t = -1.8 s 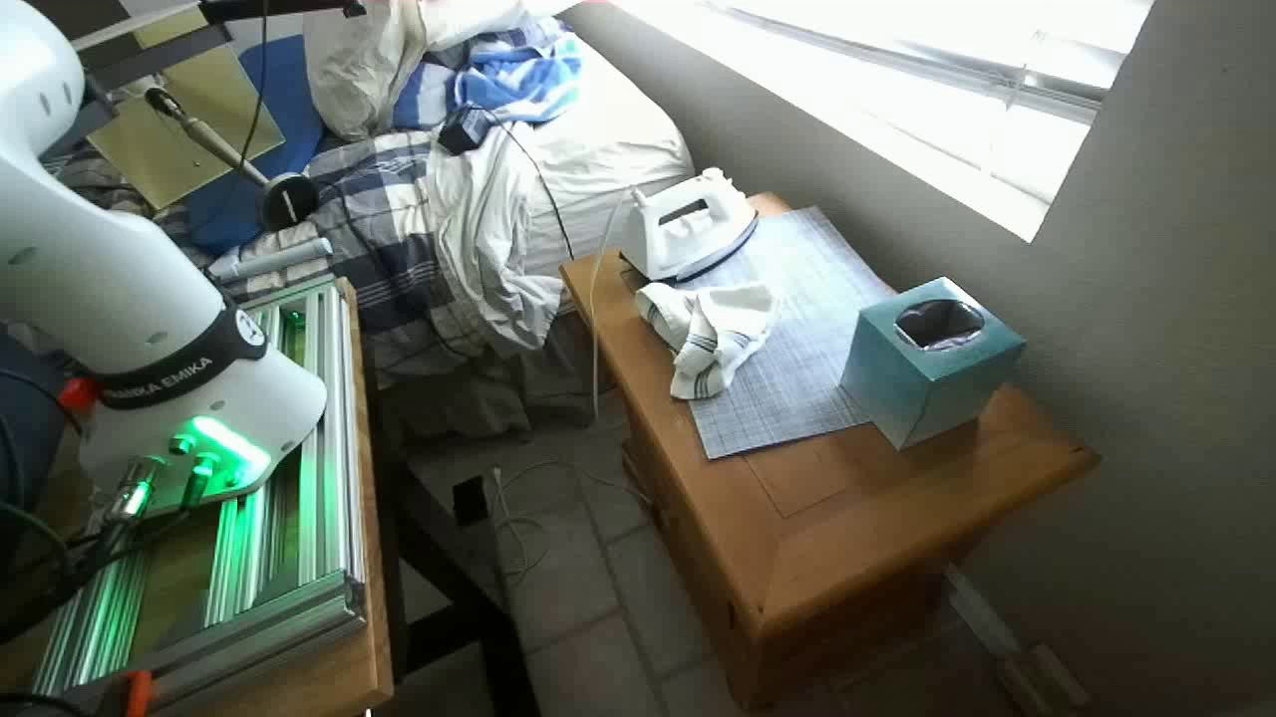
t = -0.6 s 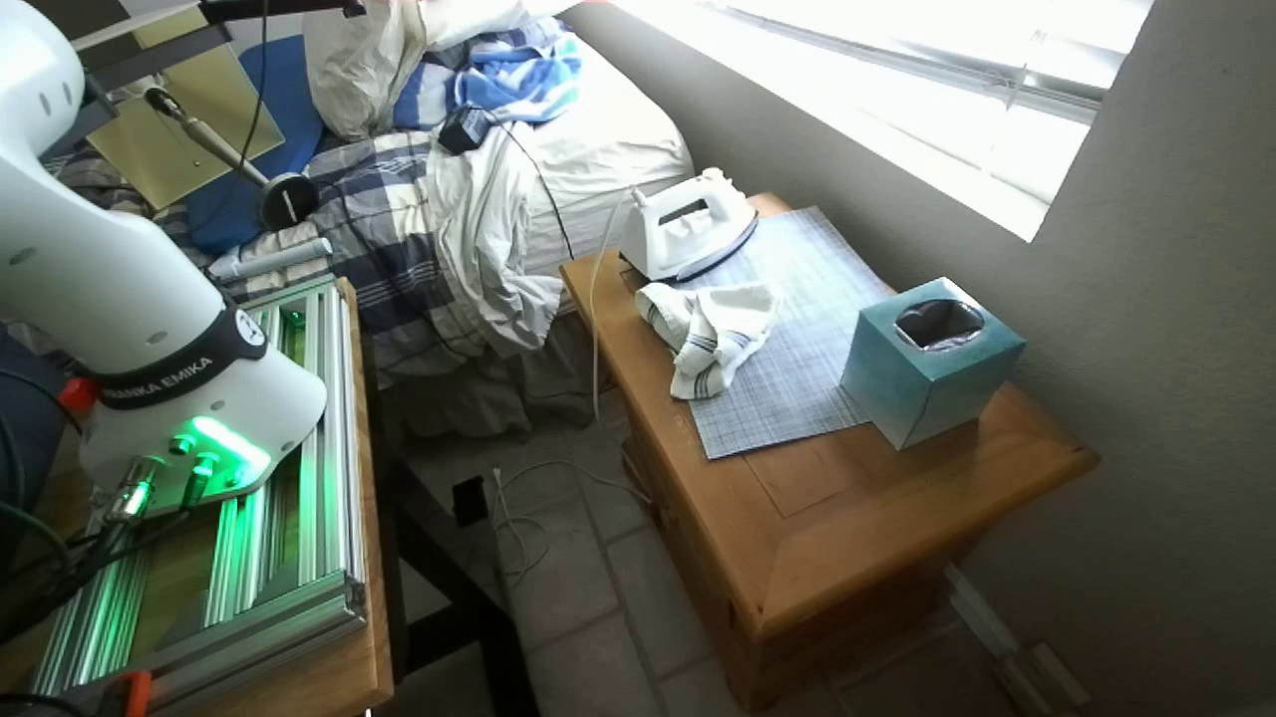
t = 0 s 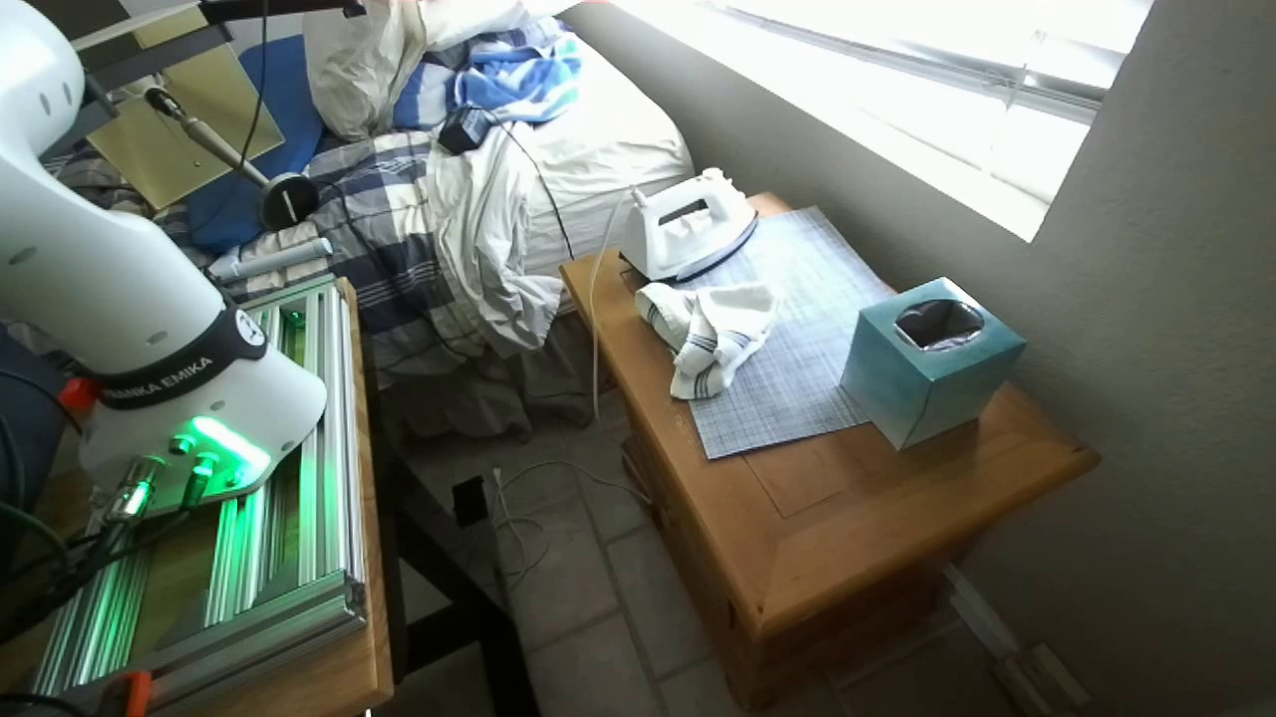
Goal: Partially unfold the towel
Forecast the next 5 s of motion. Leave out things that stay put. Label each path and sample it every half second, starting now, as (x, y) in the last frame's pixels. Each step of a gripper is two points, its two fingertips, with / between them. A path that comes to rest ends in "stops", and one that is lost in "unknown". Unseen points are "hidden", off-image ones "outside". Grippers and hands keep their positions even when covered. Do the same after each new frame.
gripper: outside outside (553, 107)/(525, 74) (631, 191)/(571, 171) (661, 260)/(591, 242) (666, 256)/(595, 239) (686, 267)/(618, 255) (702, 297)/(638, 287) (754, 332)/(686, 325) (753, 352)/(710, 349) (736, 355)/(730, 354)

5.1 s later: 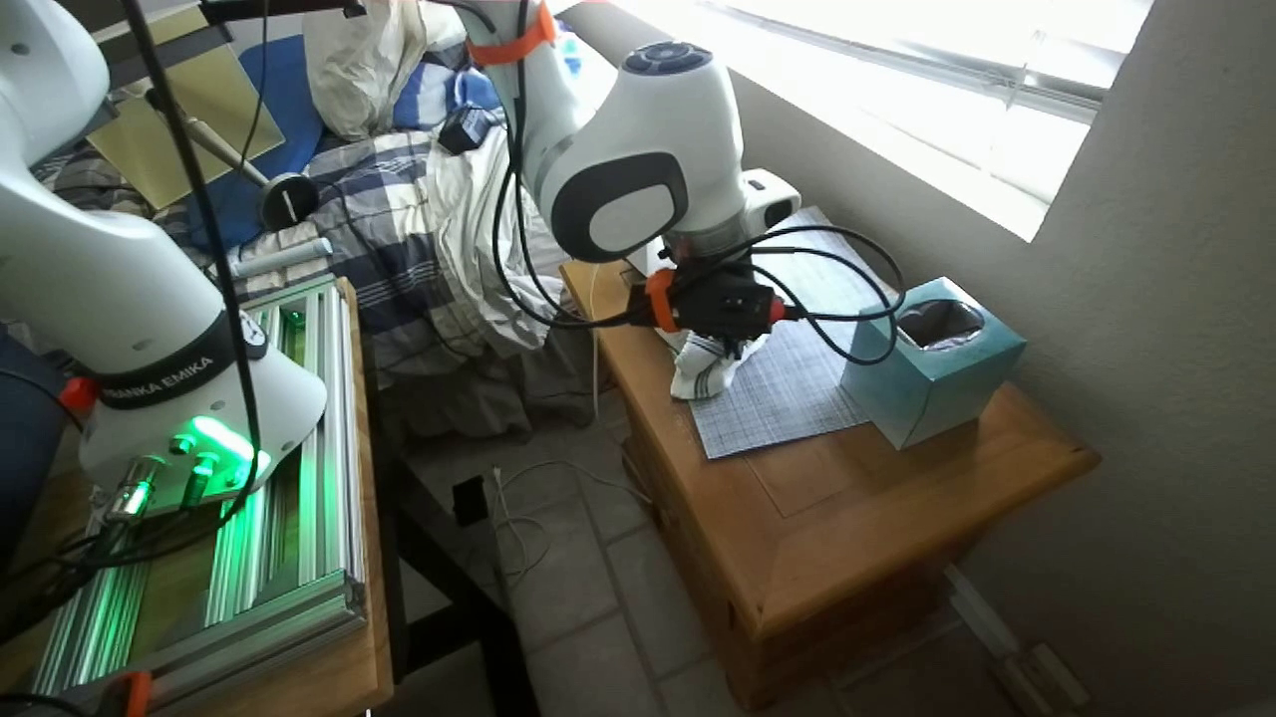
white striped towel: (708, 337) (711, 328) (718, 275) (736, 186) (761, 157) (785, 129) (793, 165) (797, 218) (795, 266) (785, 310) (776, 335)
gripper: (735, 354)/(732, 354) (736, 322)/(732, 322) (749, 181)/(746, 181) (772, 15)/(768, 16) (775, 8)/(772, 9) outside outside (833, 75)/(830, 76) (768, 201)/(765, 201) (718, 291)/(715, 291) (697, 322)/(684, 322)

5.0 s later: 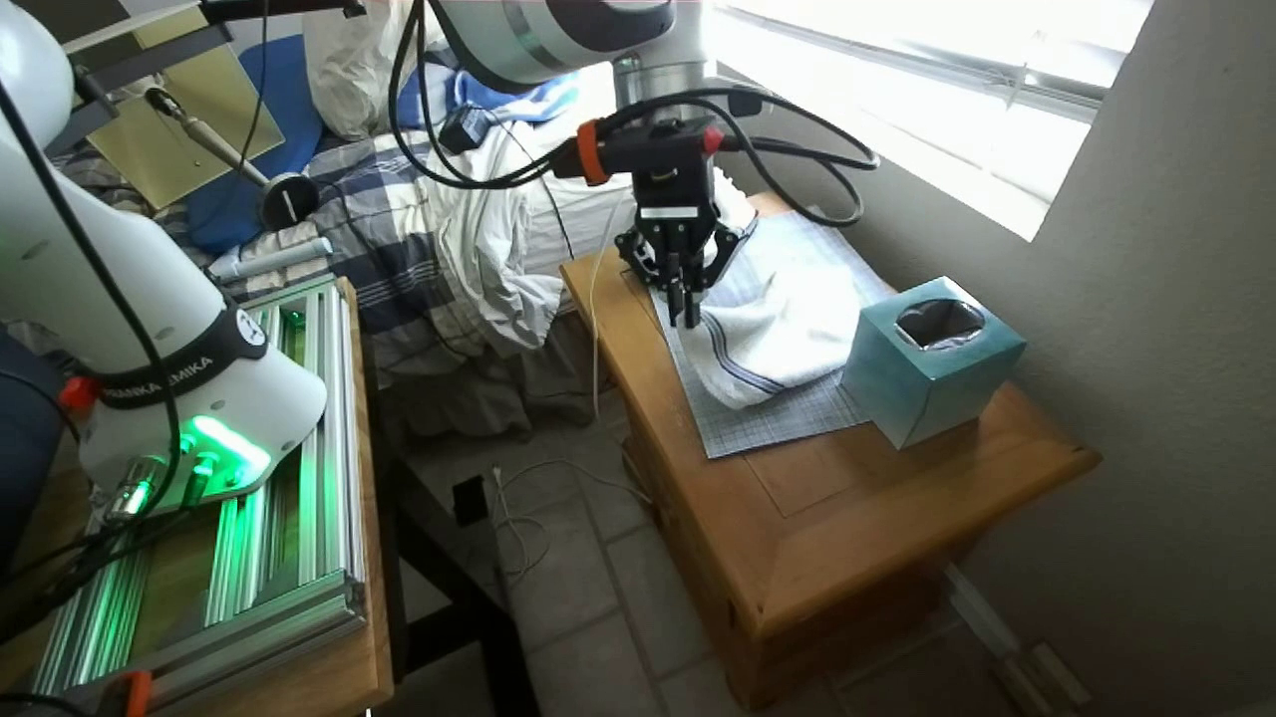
gripper: (697, 322)/(684, 322) (725, 213)/(671, 215) (700, 172)/(630, 171) (705, 188)/(638, 194) (669, 266)/(620, 266) (666, 313)/(631, 306) (669, 314)/(635, 307) (678, 324)/(654, 317) (706, 333)/(690, 321) (726, 341)/(715, 330) (726, 345)/(721, 340)

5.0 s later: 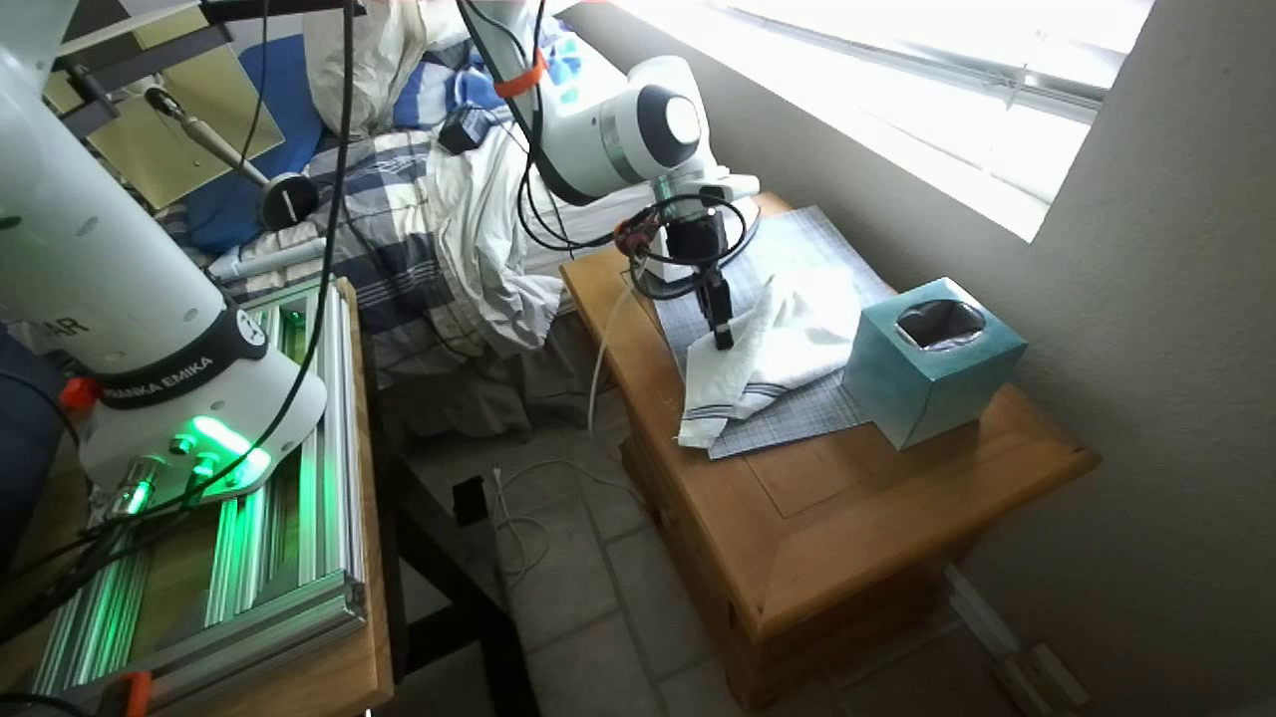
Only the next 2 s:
white striped towel: (768, 353) (768, 347) (767, 341) (753, 329) (741, 325)
gripper: (726, 345)/(721, 340) (730, 336)/(729, 335) (723, 316)/(722, 316) (698, 311)/(696, 311) (687, 305)/(677, 298)

